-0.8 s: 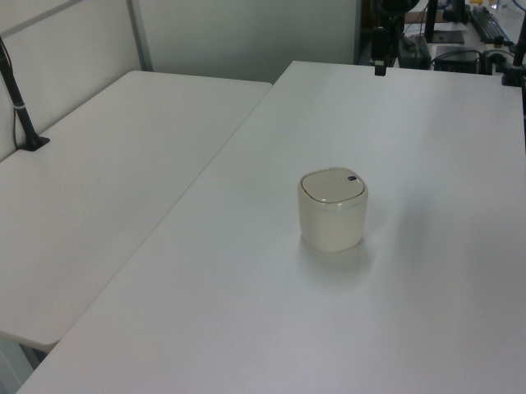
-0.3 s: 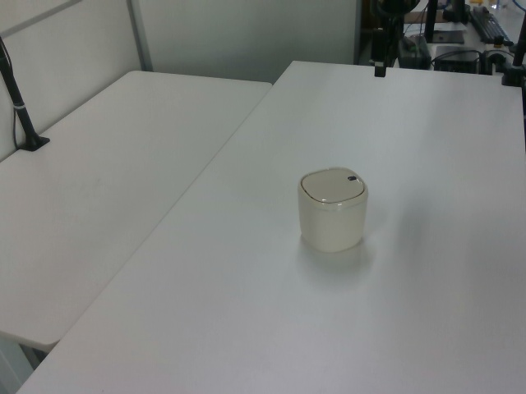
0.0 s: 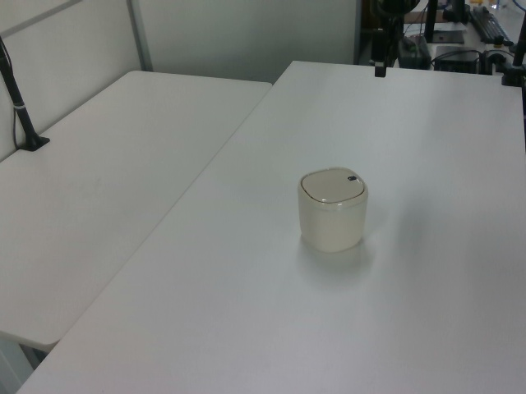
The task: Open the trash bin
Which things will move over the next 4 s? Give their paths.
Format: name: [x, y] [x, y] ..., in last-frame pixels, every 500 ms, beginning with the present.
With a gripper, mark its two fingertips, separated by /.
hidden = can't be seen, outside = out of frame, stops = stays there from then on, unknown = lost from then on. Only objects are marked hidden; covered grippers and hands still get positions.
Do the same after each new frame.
gripper: [392, 60]/[380, 77] [387, 72]/[384, 76] [380, 101]/[380, 101] [360, 139]/[360, 139] [348, 165]/[348, 165] [348, 179]/[348, 179] [346, 160]/[346, 160] [379, 86]/[379, 86] [409, 54]/[409, 55]

